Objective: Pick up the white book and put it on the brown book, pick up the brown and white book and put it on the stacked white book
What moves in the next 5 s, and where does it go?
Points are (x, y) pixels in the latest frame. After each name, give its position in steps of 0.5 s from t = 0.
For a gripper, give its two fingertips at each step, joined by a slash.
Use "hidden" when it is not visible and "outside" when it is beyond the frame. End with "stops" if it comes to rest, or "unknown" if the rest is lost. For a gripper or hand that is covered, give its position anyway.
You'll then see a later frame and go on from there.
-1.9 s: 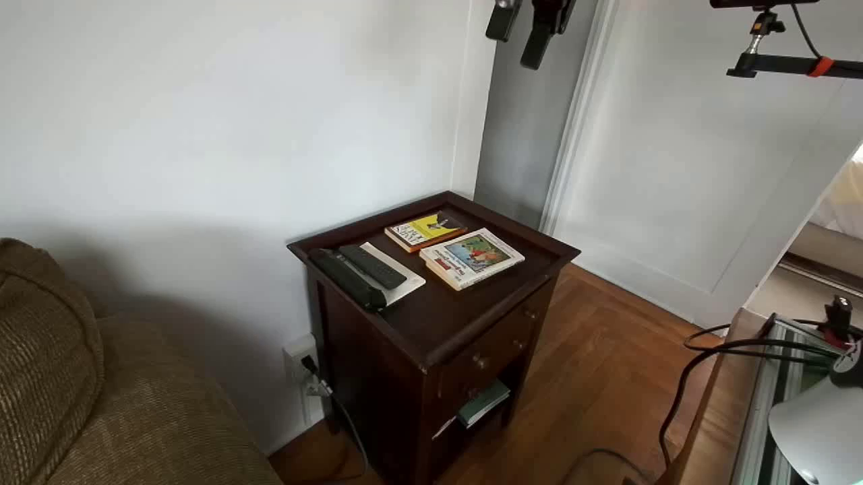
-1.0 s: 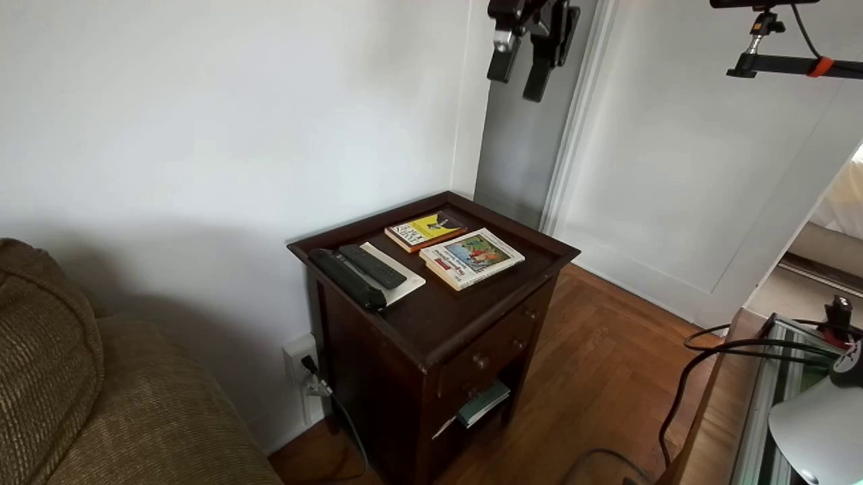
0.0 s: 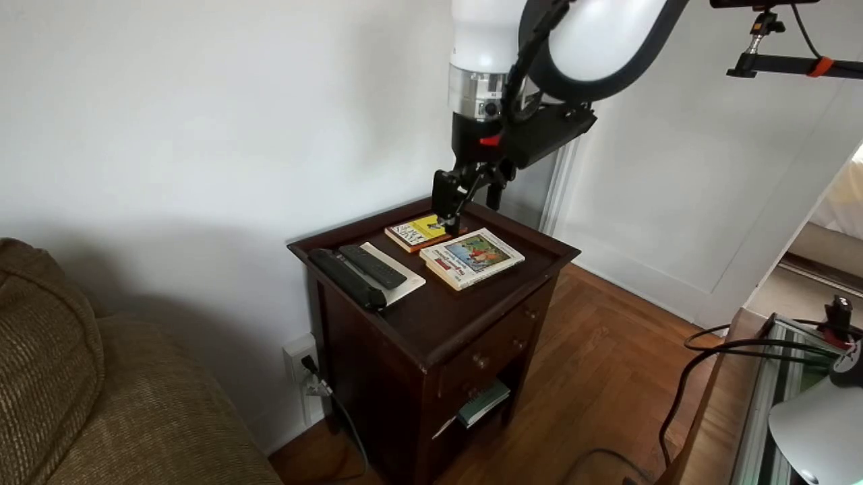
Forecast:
gripper: (490, 209)/(454, 234) (495, 215)/(460, 244) (507, 217)/(474, 246) (503, 237)/(473, 268) (493, 247)/(463, 279) (483, 257)/(456, 290) (478, 262)/(453, 294) (469, 271)/(456, 288) (465, 270)/(455, 283) (462, 265)/(456, 275) (464, 252)/(460, 259)

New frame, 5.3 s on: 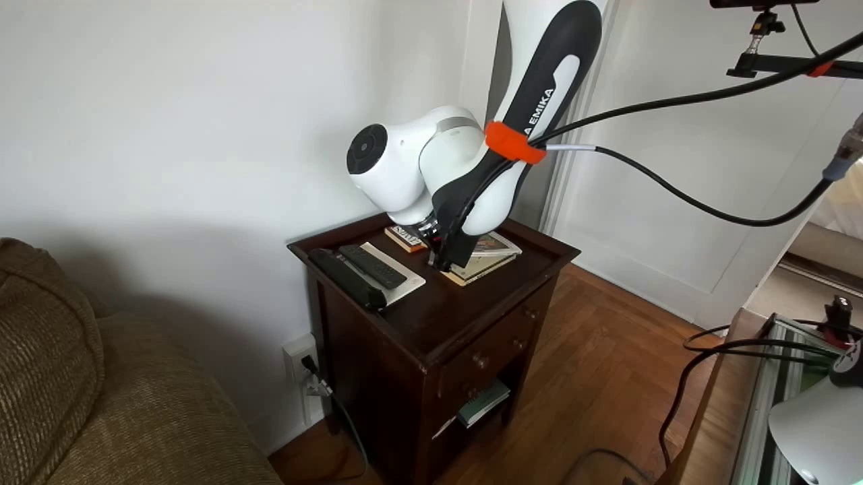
white illustrated book: (472, 245) (470, 240) (468, 235) (467, 230) hidden hidden (467, 207) hidden hidden hidden hidden
gripper: (463, 248)/(460, 255) (463, 237)/(461, 244) (458, 231)/(456, 238) (458, 222)/(456, 229) (451, 217)/(450, 224) (448, 213)/(447, 220) (456, 200)/(456, 207) (442, 203)/(441, 210) (428, 211)/(427, 218) stops

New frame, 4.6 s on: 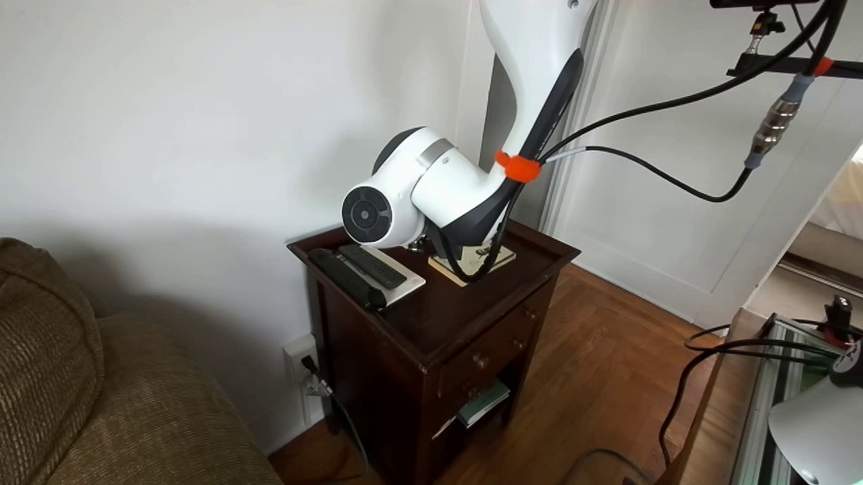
gripper: (428, 216)/(427, 223) (429, 217)/(428, 224) (428, 220)/(427, 226) (424, 216)/(421, 232) (412, 198)/(406, 236) (420, 206)/(404, 244) (451, 228)/(427, 261) (474, 247)/(448, 278) (472, 257)/(447, 287) (468, 264)/(452, 287) (468, 263)/(460, 275)

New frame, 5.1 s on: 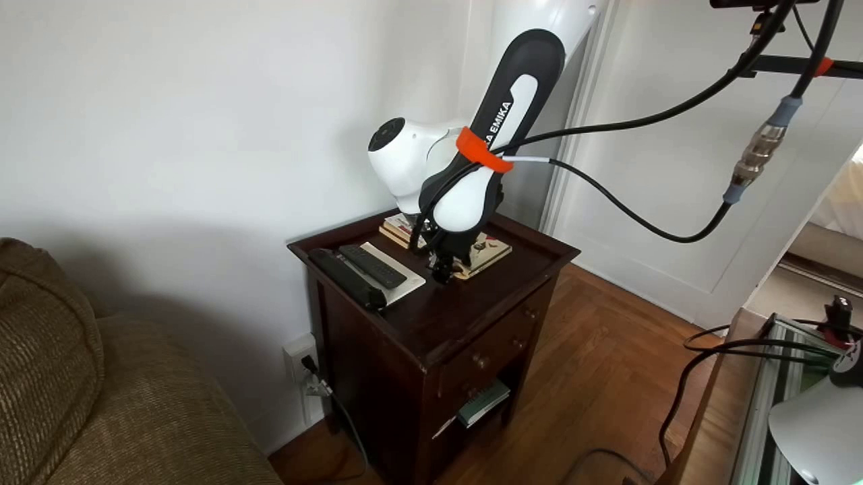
small tan and cream book: (471, 255) (471, 251) (471, 247) (480, 236) (488, 226) (487, 211) (480, 200) (463, 202) (446, 205) (436, 207) (435, 208)
gripper: (467, 263)/(461, 273) (469, 261)/(466, 267) (474, 253)/(472, 257) (490, 239)/(488, 243) (499, 218)/(497, 222) (503, 197)/(501, 201) (494, 186)/(492, 190) (472, 181)/(470, 186) (455, 191)/(452, 195) (444, 195)/(442, 199) (439, 202)/(436, 206)

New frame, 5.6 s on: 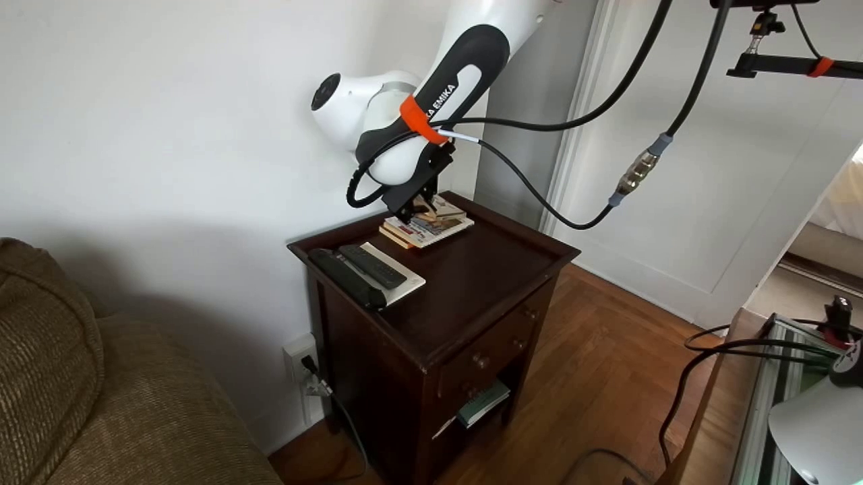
gripper: (434, 207)/(431, 211) (433, 212)/(430, 215) (432, 214)/(429, 216) (434, 208)/(415, 221) (424, 197)/(391, 216) (435, 196)/(414, 210) (448, 198)/(446, 200) (450, 211)/(450, 211) (445, 224)/(445, 224) (440, 226)/(440, 226) (430, 226)/(429, 227)

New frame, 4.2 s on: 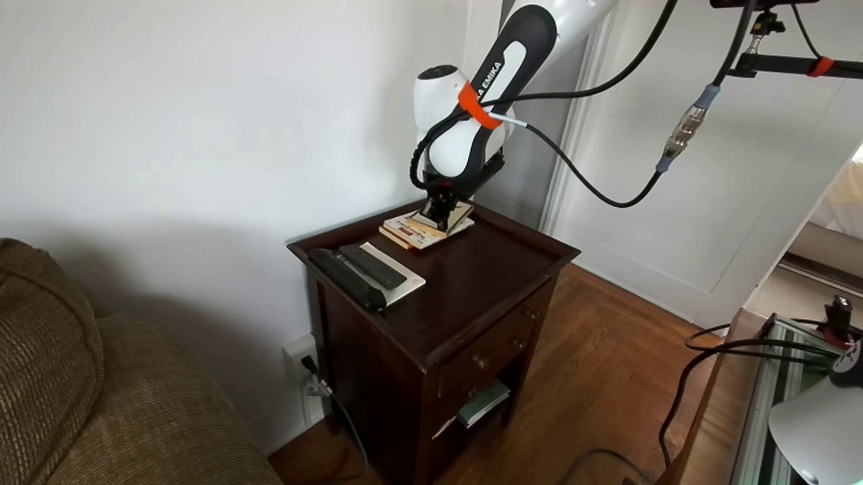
gripper: (443, 227)/(443, 228) (436, 225)/(436, 225) (428, 225)/(428, 225) (431, 212)/(431, 212) (444, 213)/(444, 213) (441, 216)/(441, 216) (433, 218)/(432, 218) (431, 219)/(431, 219) (432, 217)/(427, 220) (436, 200)/(415, 210) (454, 181)/(424, 196)

